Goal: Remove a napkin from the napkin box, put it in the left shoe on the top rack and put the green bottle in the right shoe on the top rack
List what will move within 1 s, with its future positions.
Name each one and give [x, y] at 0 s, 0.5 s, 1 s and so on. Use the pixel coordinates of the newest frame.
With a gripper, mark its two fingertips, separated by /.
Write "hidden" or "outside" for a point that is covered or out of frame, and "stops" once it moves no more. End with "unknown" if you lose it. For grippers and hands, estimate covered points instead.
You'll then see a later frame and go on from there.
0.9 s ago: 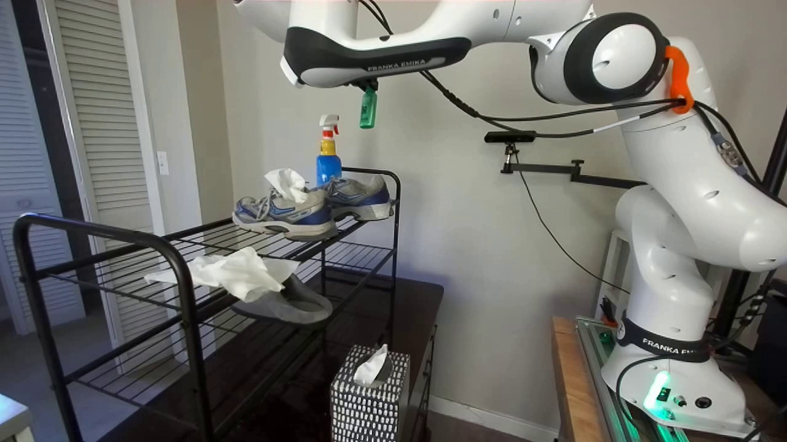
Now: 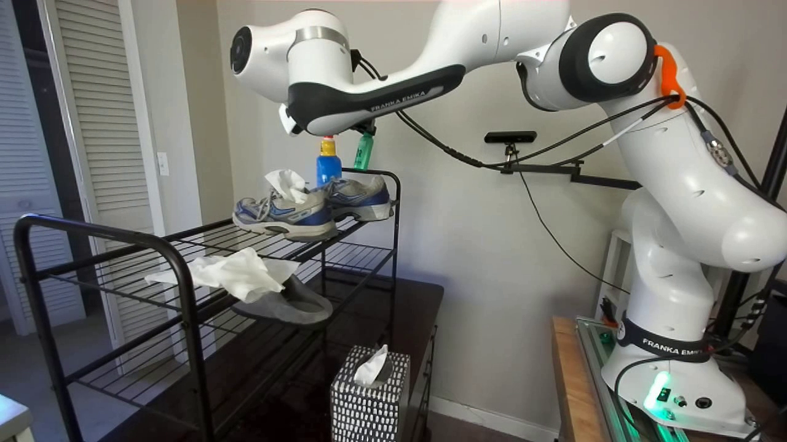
green bottle: [364, 150] [365, 161] [363, 168]
gripper: [365, 127]/[373, 128] [366, 140]/[373, 141] [362, 149]/[370, 150]

